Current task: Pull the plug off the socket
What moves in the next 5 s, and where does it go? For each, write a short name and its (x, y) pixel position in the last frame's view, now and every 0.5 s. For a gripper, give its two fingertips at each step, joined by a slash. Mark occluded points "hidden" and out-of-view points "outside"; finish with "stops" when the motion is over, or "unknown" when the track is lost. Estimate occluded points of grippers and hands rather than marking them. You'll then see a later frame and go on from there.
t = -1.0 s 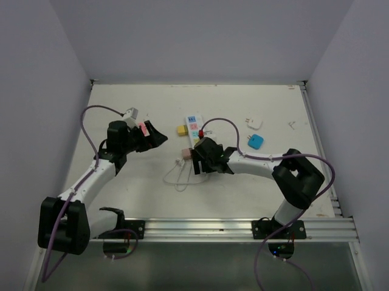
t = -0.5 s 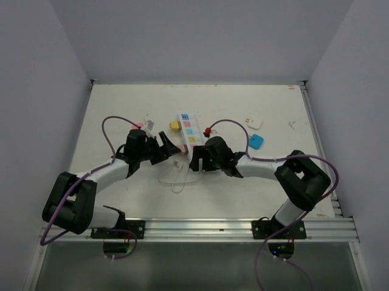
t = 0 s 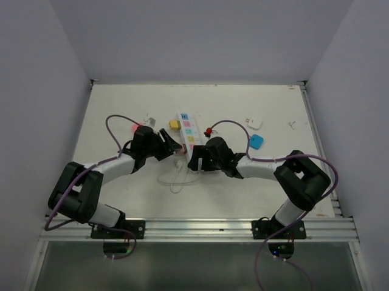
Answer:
white power strip: (193, 141) (193, 140) (192, 139) (192, 136) (196, 135) (199, 135) (200, 136) (199, 137) (197, 139) stops
brown plug adapter: (181, 149) (181, 147) (178, 144) (174, 136) (159, 137) (157, 143) stops
yellow plug adapter: (175, 125) (176, 124) (175, 122) (176, 119) (180, 117) (184, 118) (184, 118) (182, 120) (179, 123) stops
robot's left gripper: (173, 152)/(181, 146) (179, 150)/(183, 147) (177, 147)/(181, 144) (171, 138)/(174, 136) (156, 140)/(159, 137) (156, 144)/(159, 141) (149, 148)/(160, 137) (146, 136)/(159, 126) (164, 124)/(177, 116) (169, 129)/(181, 122) (176, 125)/(179, 123)
robot's right gripper: (189, 166)/(204, 165) (189, 165)/(203, 164) (187, 163)/(202, 163) (188, 160)/(202, 161) (190, 158)/(205, 159) (194, 158)/(209, 159) (194, 159)/(209, 159) (195, 161)/(210, 161) (194, 164)/(208, 163) stops

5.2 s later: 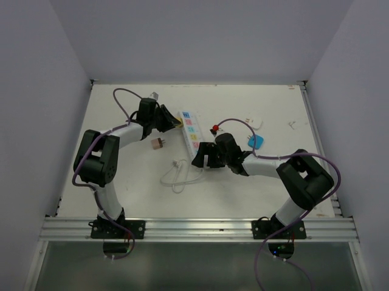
white power strip: (195, 139) (193, 139) (201, 136) (204, 135) (205, 135) (207, 135) (214, 137) (219, 140) stops
yellow plug adapter: (177, 122) (175, 124) (170, 112) (166, 112) (167, 119) (166, 122) stops
robot's left gripper: (176, 125)/(179, 123) (173, 126)/(175, 123) (170, 112)/(172, 110) (164, 116)/(167, 113) (166, 121)/(168, 118) (162, 126)/(170, 118) (150, 114)/(164, 105) (110, 103)/(132, 97) (90, 106)/(116, 101) (72, 100)/(101, 94) (45, 104)/(78, 96)
robot's right gripper: (194, 163)/(207, 163) (193, 164)/(207, 164) (197, 160)/(211, 161) (199, 159)/(214, 160) (200, 159)/(214, 160) (200, 159)/(215, 160) (207, 160)/(222, 161) (212, 164)/(229, 163) (212, 166)/(232, 164) (223, 140)/(246, 140) (282, 128)/(311, 131)

